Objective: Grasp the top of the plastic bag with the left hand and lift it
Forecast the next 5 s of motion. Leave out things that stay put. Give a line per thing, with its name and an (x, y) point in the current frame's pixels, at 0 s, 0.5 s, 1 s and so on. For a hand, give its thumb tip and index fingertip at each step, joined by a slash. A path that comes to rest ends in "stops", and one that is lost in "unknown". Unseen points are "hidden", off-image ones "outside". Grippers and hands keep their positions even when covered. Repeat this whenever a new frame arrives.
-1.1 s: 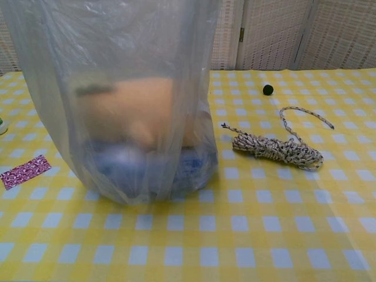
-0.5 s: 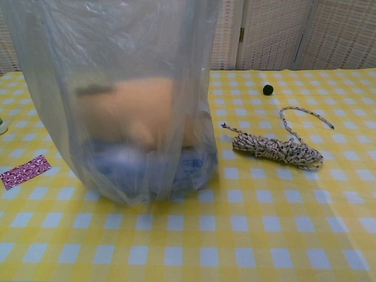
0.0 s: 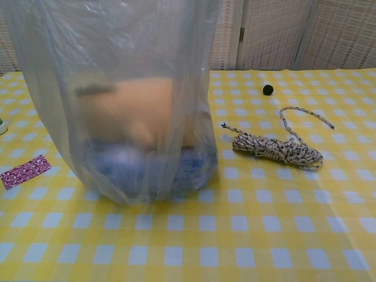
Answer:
translucent plastic bag: (125, 93) (123, 93) (133, 96) (131, 95) (128, 95) (131, 96) (137, 99) (142, 101) (146, 106) (146, 106) (147, 109)
left robot hand: outside outside (44, 0)/(88, 0) outside (36, 0)/(80, 0) (44, 0)/(90, 0) (73, 0)/(123, 0) (106, 0)/(157, 0) (132, 0)/(185, 0) (147, 0)/(200, 0) (167, 0)/(223, 0)

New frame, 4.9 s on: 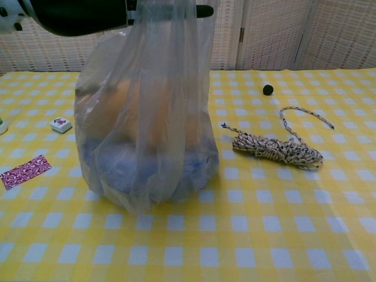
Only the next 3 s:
translucent plastic bag: (147, 109) (147, 112) (150, 113) (152, 109) (154, 114) (145, 112) (126, 112)
orange plush toy: (136, 114) (136, 114) (139, 115) (148, 127) (154, 138) (153, 126) (148, 106)
blue tissue pack: (148, 163) (148, 163) (150, 165) (154, 177) (157, 188) (155, 182) (152, 169)
left robot hand: (164, 0)/(220, 0) (176, 0)/(232, 0) (191, 0)/(247, 0) (173, 0)/(203, 0) outside outside outside

